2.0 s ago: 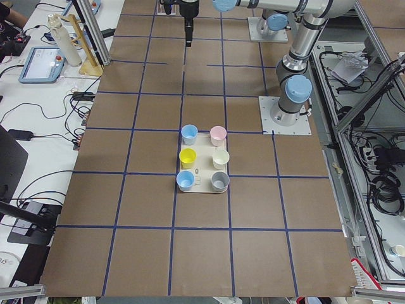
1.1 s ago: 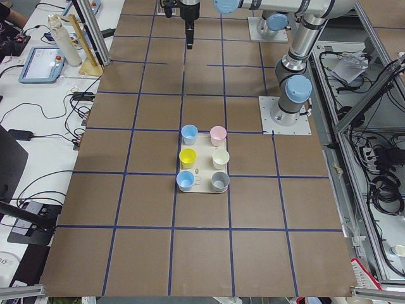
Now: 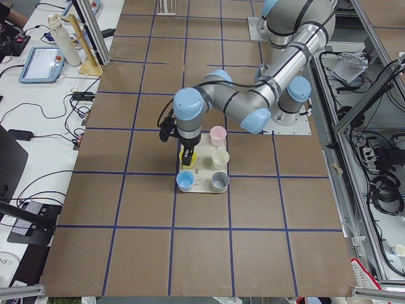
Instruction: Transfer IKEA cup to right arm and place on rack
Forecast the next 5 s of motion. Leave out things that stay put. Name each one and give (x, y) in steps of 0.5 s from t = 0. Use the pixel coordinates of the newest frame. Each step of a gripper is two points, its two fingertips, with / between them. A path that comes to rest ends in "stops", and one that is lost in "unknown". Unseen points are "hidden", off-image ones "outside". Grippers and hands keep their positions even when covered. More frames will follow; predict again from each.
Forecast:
light blue cup: (185, 181) hidden hidden hidden hidden hidden hidden (187, 172) (183, 127) (180, 80) hidden
robot's left gripper: (189, 162)/(194, 143) (182, 197)/(188, 178) (181, 201)/(187, 182) (183, 200)/(188, 182) (184, 197)/(188, 184) (186, 190)/(187, 187) (187, 187)/(187, 186) (184, 182)/(185, 181) (188, 144)/(189, 143) (178, 87)/(178, 87) (174, 43)/(174, 43)

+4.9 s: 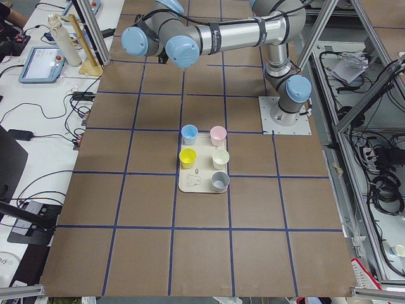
robot's left gripper: (172, 47)/(172, 47) (187, 24)/(187, 23) (194, 8)/(194, 7) outside outside outside outside outside outside outside outside

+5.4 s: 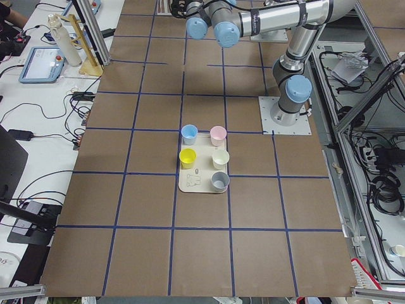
robot's left gripper: (192, 1)/outside (192, 20)/outside (189, 48)/(189, 30) (182, 59)/(183, 46) (182, 45)/(184, 33) (194, 48)/(195, 36) (190, 49)/(190, 36) stops

